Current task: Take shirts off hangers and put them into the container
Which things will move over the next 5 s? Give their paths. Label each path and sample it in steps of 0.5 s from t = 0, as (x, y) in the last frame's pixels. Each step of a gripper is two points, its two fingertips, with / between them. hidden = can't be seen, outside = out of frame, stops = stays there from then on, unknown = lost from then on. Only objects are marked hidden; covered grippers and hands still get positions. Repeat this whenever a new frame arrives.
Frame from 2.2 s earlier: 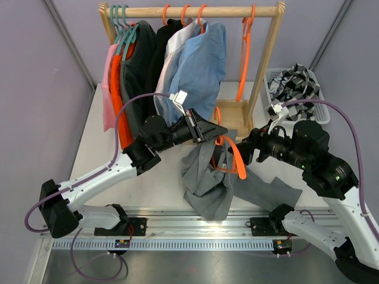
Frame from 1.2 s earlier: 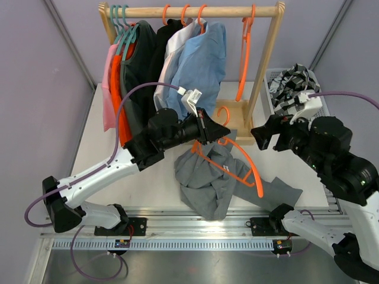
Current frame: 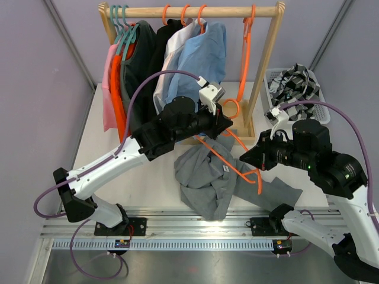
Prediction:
grey shirt: (223, 177) (223, 177) (223, 177) (223, 177) (223, 177) (223, 177) (223, 177) (221, 178) (214, 180) stops
orange hanger: (234, 150) (238, 122) (264, 86) (248, 64) (238, 50) (237, 50) (236, 50) (233, 50) (227, 50) (224, 48) (224, 47)
robot's left gripper: (232, 122)/(232, 122) (206, 110)/(226, 124) (169, 118)/(188, 131) (166, 130)/(184, 141) (160, 135)/(178, 144) (159, 136)/(176, 145) (156, 138)/(175, 146) (159, 138)/(178, 146) (158, 140)/(178, 147) (157, 164)/(177, 168) (154, 163)/(173, 166)
robot's right gripper: (242, 157)/(242, 157) (249, 140)/(250, 140) (275, 113)/(276, 113) (254, 87)/(255, 87) (237, 65)/(238, 65) (233, 63)/(235, 62) (217, 121)/(241, 111) (202, 184)/(221, 178) (184, 180)/(201, 175) (185, 177)/(203, 171) (177, 175)/(195, 170)

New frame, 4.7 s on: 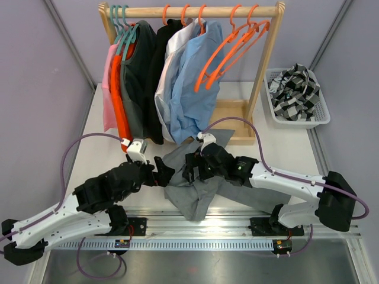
grey shirt: (213, 180) (216, 178) (224, 180) (262, 157) (294, 99) (313, 54) (323, 35) (307, 56) (297, 78) (295, 88) (296, 90)
orange hanger: (224, 47) (224, 47) (226, 49) (228, 51) (231, 51) (233, 50) stops
robot's left gripper: (155, 166)/(174, 170) (154, 162)/(172, 165) (148, 159)/(166, 162) (149, 156)/(168, 160) (153, 152)/(172, 157) (149, 152)/(167, 156) (150, 152)/(169, 156) (150, 154)/(169, 156) (154, 155)/(173, 158) stops
robot's right gripper: (185, 175)/(202, 169) (175, 175)/(192, 170) (198, 172)/(198, 172) (266, 141)/(266, 141) (321, 67)/(321, 67) outside outside (320, 46)/(320, 46) (310, 70)/(310, 70) (293, 100)/(299, 106) (290, 81)/(304, 94)

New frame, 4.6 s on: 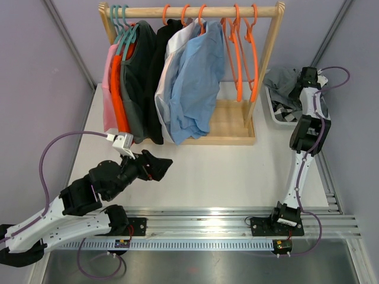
light blue shirt: (195, 81) (195, 81) (195, 81) (195, 81) (195, 83) (194, 87) (198, 90) (214, 98) (230, 115) (235, 153) (236, 161)
orange hanger: (198, 50) (198, 50) (198, 50) (198, 50) (197, 50) (195, 50) (198, 51) (218, 57) (232, 79) (223, 132) (222, 141)
robot's left gripper: (154, 156)/(172, 160) (153, 154)/(171, 159) (152, 150)/(170, 156) (150, 150)/(168, 155) (145, 152)/(162, 158) (141, 153)/(158, 158) (139, 155)/(155, 159) (142, 154)/(158, 158) (151, 145)/(169, 151) (191, 117)/(208, 129) (212, 116)/(228, 126)
robot's right gripper: (292, 99)/(303, 109) (289, 59)/(306, 71) (252, 63)/(275, 58) (179, 90)/(200, 82) (166, 78)/(191, 74) (178, 75)/(200, 74) (198, 73)/(200, 73) (231, 58)/(234, 58) (255, 98)/(257, 97) (248, 148)/(249, 147) (252, 153)/(253, 151)

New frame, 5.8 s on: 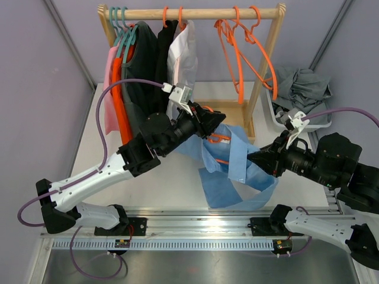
light blue shirt: (231, 164) (229, 164) (224, 151) (222, 143) (227, 149) (224, 158) (223, 169) (221, 179) (220, 182) (217, 181) (214, 182)
orange hanger: (219, 145) (217, 144) (205, 133) (194, 124) (195, 124) (204, 136) (216, 154) (229, 171) (227, 170) (222, 161) (237, 159)
robot's left gripper: (222, 113)/(225, 115) (222, 116)/(225, 118) (203, 99)/(207, 100) (185, 92)/(189, 93) (171, 96)/(174, 97) (179, 104)/(181, 106) (173, 111)/(175, 112) (221, 142)/(222, 143) (219, 143)/(220, 144) (200, 127)/(200, 127) (235, 137)/(237, 139)
robot's right gripper: (248, 154)/(249, 153) (237, 160)/(254, 146) (250, 164)/(267, 150) (281, 150)/(281, 150) (312, 143)/(312, 143) (271, 146)/(271, 146) (264, 143)/(284, 142) (277, 131)/(299, 127) (273, 132)/(294, 124) (268, 134)/(290, 125) (267, 135)/(291, 124)

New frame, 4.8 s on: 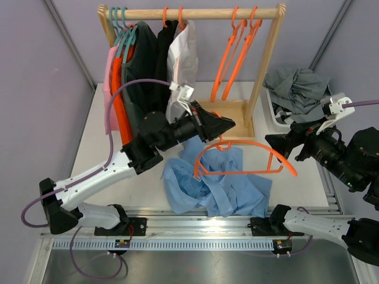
orange hanger: (228, 51) (228, 51) (228, 51) (227, 51) (227, 51) (226, 51) (227, 50) (228, 48) (234, 50) stops
orange hanger: (242, 156) (228, 165) (224, 168) (231, 155) (241, 136) (250, 116) (255, 86) (232, 66) (223, 60) (222, 56) (223, 53)
robot's left gripper: (233, 121)/(234, 122) (229, 144)/(231, 147) (233, 135)/(235, 138) (235, 132)/(237, 136) (228, 128)/(240, 150) (164, 119)/(181, 136) (168, 129)/(186, 144) (157, 132)/(174, 146) (159, 134)/(176, 147) (157, 136)/(174, 148) (156, 137)/(172, 149)
robot's right gripper: (266, 135)/(289, 125) (266, 138)/(289, 126) (236, 166)/(250, 154) (240, 166)/(240, 166) (245, 163)/(245, 163) (263, 142)/(263, 142) (272, 101)/(272, 101) (245, 79)/(245, 79) (232, 70)/(232, 70) (219, 64)/(219, 64) (228, 55)/(228, 55)

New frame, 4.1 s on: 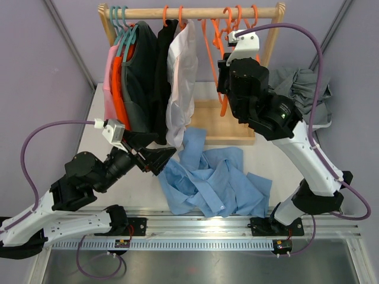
light blue shirt: (212, 180) (212, 180) (212, 180) (212, 180) (212, 180) (211, 181) (209, 184) (213, 181) (241, 172) (278, 136) (297, 81)
orange hanger: (220, 58) (222, 55) (224, 53) (225, 50) (227, 50) (227, 50) (221, 51) (218, 48) (216, 48) (218, 50) (225, 51)
robot's left gripper: (159, 135)/(176, 147) (156, 136)/(172, 148) (157, 137)/(173, 149) (159, 137)/(175, 149) (159, 137)/(176, 149) (164, 138)/(181, 149) (164, 138)/(182, 149) (159, 138)/(177, 149) (158, 139)/(176, 150) (164, 141)/(182, 152) (159, 141)/(177, 152)
robot's right gripper: (225, 68)/(225, 68) (216, 64)/(216, 64) (232, 54)/(232, 54) (229, 59)/(229, 59) (225, 83)/(247, 79) (201, 168)/(219, 160) (184, 190)/(201, 182) (195, 181)/(195, 181) (236, 171)/(236, 171) (307, 118)/(307, 118) (335, 28)/(335, 28)

